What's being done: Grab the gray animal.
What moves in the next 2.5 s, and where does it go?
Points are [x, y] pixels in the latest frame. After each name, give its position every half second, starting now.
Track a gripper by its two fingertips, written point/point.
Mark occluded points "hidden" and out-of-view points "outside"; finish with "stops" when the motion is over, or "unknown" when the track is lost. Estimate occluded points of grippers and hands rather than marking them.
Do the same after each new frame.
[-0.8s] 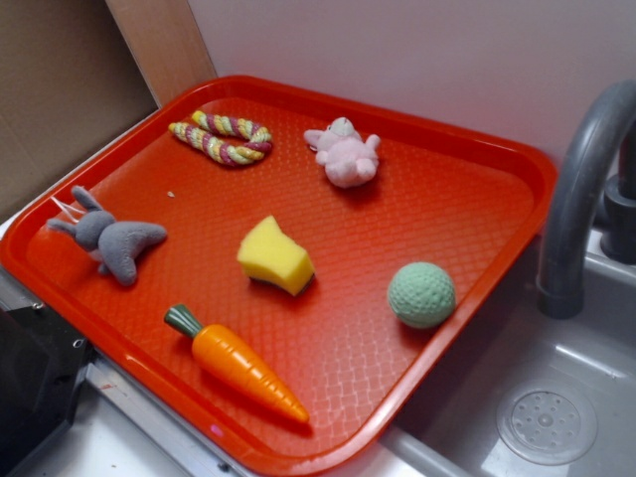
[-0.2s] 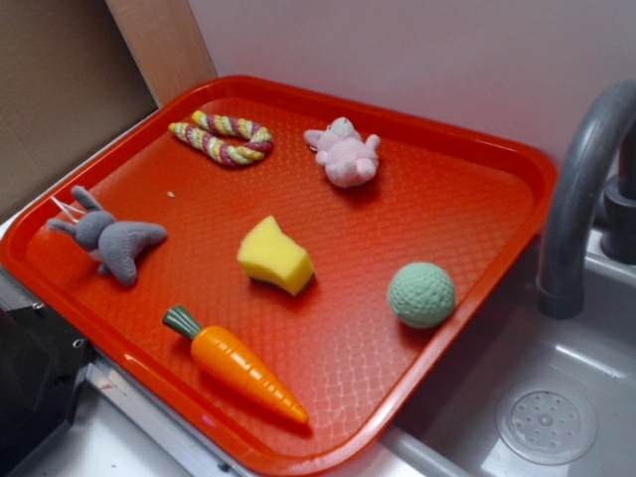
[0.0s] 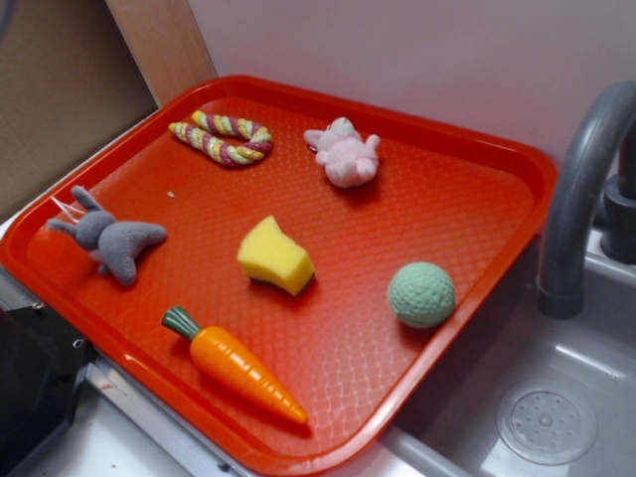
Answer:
gray plush rabbit: [109, 236] [109, 236] [109, 236] [108, 239] [107, 222] [131, 151]
robot's right gripper: outside [78, 138]/[60, 199] [117, 195]/[97, 250] [121, 228]/[105, 267] [113, 216]/[114, 252] [143, 138]/[170, 167]

